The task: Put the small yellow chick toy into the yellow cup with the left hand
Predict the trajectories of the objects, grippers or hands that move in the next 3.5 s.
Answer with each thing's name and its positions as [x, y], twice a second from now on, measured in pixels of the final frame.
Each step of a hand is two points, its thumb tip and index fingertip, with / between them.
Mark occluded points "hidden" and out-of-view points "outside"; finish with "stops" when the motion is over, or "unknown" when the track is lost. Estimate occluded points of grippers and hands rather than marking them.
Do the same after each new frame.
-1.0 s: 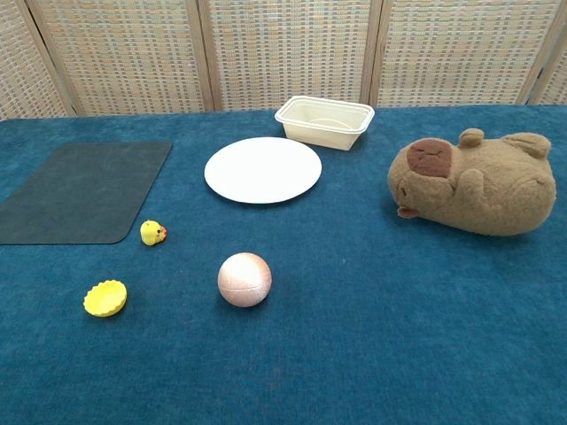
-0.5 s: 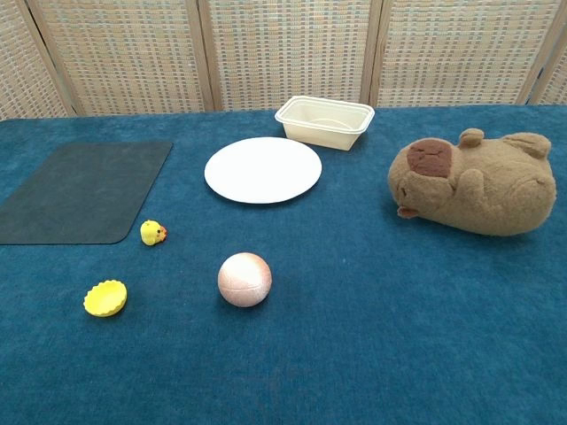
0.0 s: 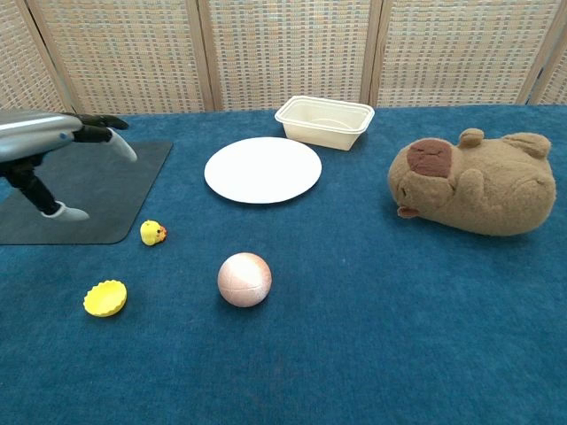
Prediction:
small yellow chick toy: [153, 233] [153, 233] [153, 233] [138, 224] [111, 227] [79, 270] [93, 284] [102, 295]
left robot hand: [87, 216]/[135, 159] [118, 228]/[148, 195] [141, 243]/[163, 220] [134, 236]/[148, 217] [105, 240]/[124, 220] [70, 286]/[97, 261] [84, 301]/[110, 276] [51, 267]/[115, 161]

